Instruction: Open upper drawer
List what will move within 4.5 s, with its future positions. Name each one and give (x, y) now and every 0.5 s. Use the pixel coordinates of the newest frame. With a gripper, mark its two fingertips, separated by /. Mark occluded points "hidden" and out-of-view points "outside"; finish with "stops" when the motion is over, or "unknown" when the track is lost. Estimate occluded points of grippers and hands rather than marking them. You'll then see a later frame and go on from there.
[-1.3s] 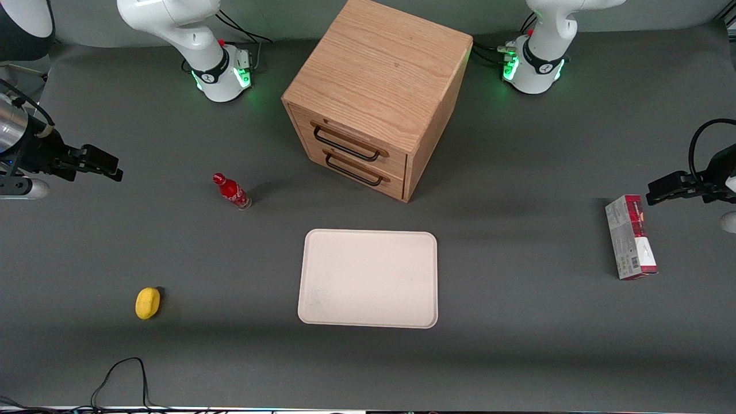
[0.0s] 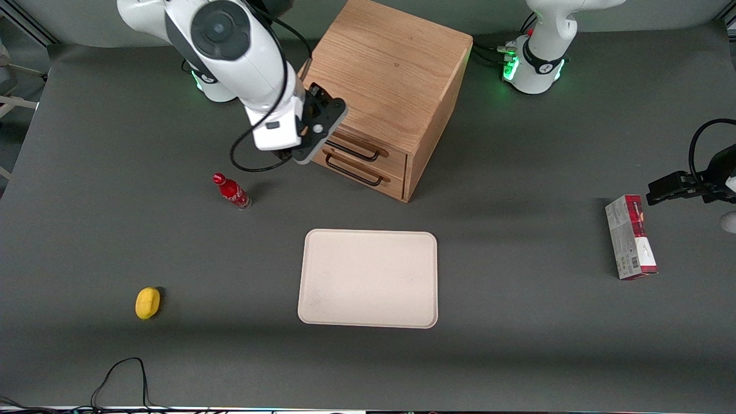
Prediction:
wooden upper drawer with black handle: (369, 101) (369, 101) (369, 101) (369, 101) (351, 134) (336, 161) (327, 177) (324, 183) stops
left gripper: (335, 122)/(342, 110) (339, 131)/(344, 121) (343, 141)/(346, 132) (347, 150)/(348, 142) (327, 186)/(328, 178) (309, 216)/(310, 208) (295, 234)/(296, 225) (281, 240)/(280, 227) (219, 215)/(217, 199) (143, 180)/(140, 163)

